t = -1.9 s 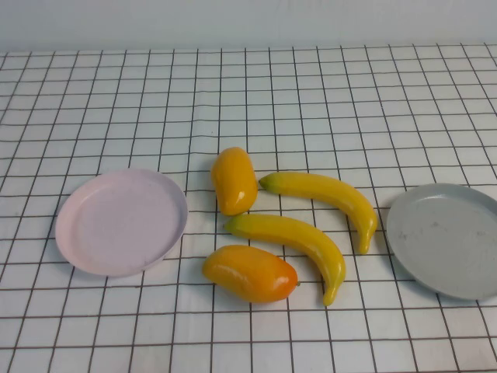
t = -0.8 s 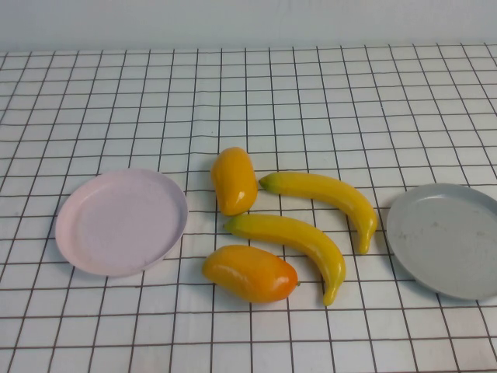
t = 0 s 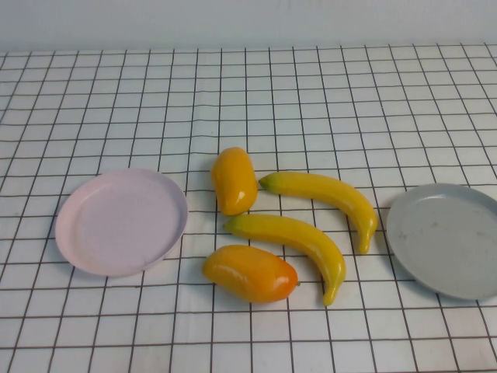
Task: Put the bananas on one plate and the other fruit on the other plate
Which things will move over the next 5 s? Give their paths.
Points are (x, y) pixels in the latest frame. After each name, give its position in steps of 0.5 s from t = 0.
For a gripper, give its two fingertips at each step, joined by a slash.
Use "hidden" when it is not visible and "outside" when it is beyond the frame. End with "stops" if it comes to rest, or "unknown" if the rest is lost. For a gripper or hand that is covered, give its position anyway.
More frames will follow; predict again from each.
large orange mango: (250, 274) (250, 274) (250, 274) (250, 274) (250, 274) (249, 271) (248, 268) (244, 222) (75, 186) (92, 217) (108, 226)
robot's left gripper: outside outside (31, 326)/(31, 326) outside (165, 215)/(193, 267) (240, 233)/(236, 284) (255, 248)/(252, 295) (244, 208)/(256, 247) (60, 188)/(98, 197) (75, 226)/(113, 236) (98, 156)/(148, 159)

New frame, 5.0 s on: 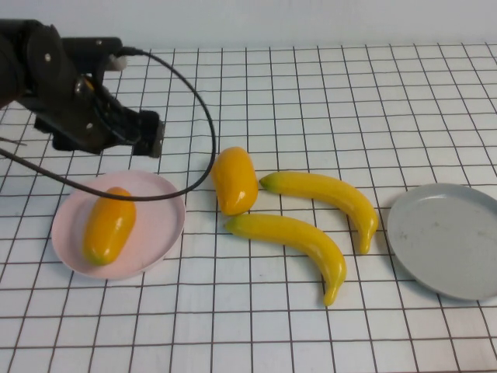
large orange mango: (109, 226) (114, 228) (119, 229) (125, 229) (124, 229) (123, 228) (123, 228) (130, 234) (135, 238) stops
small yellow mango: (235, 181) (240, 182) (243, 184) (226, 176) (179, 143) (104, 167) (81, 189) (86, 195) (92, 199) stops
robot's left gripper: (105, 148)/(154, 152) (217, 150)/(262, 157) (225, 176)/(267, 185) (222, 183)/(257, 193) (174, 135)/(209, 153) (86, 164)/(129, 176) (58, 194)/(100, 198) (67, 195)/(117, 201) (114, 135)/(132, 138) (84, 176)/(84, 176) (18, 218)/(18, 218)

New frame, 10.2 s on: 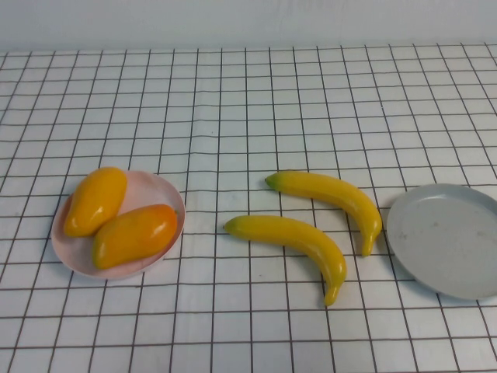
yellow banana: (298, 244) (298, 244) (298, 244) (300, 242) (290, 202) (432, 191) (472, 198) (468, 213) (471, 216) stops
yellow banana: (336, 199) (336, 199) (336, 199) (336, 199) (336, 199) (336, 199) (336, 199) (336, 199) (335, 197) (331, 186) (379, 202)
robot's right gripper: outside (427, 229)/(441, 210) (316, 231)/(334, 206) (312, 251)/(327, 233) (304, 216)/(318, 202) (493, 206)/outside (482, 224)/outside (449, 193)/(477, 184) (356, 213)/(374, 195) (344, 212)/(359, 200) (414, 229)/(435, 216)

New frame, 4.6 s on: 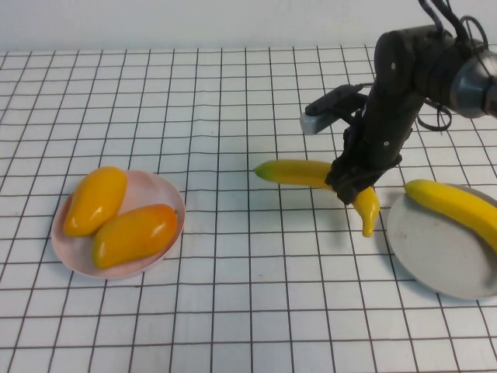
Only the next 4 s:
yellow banana: (330, 183) (392, 206) (454, 229) (451, 236) (449, 240) stops
robot's right gripper: (344, 200)/(360, 188) (442, 248)/(465, 236) (469, 245)/outside outside outside outside outside outside outside

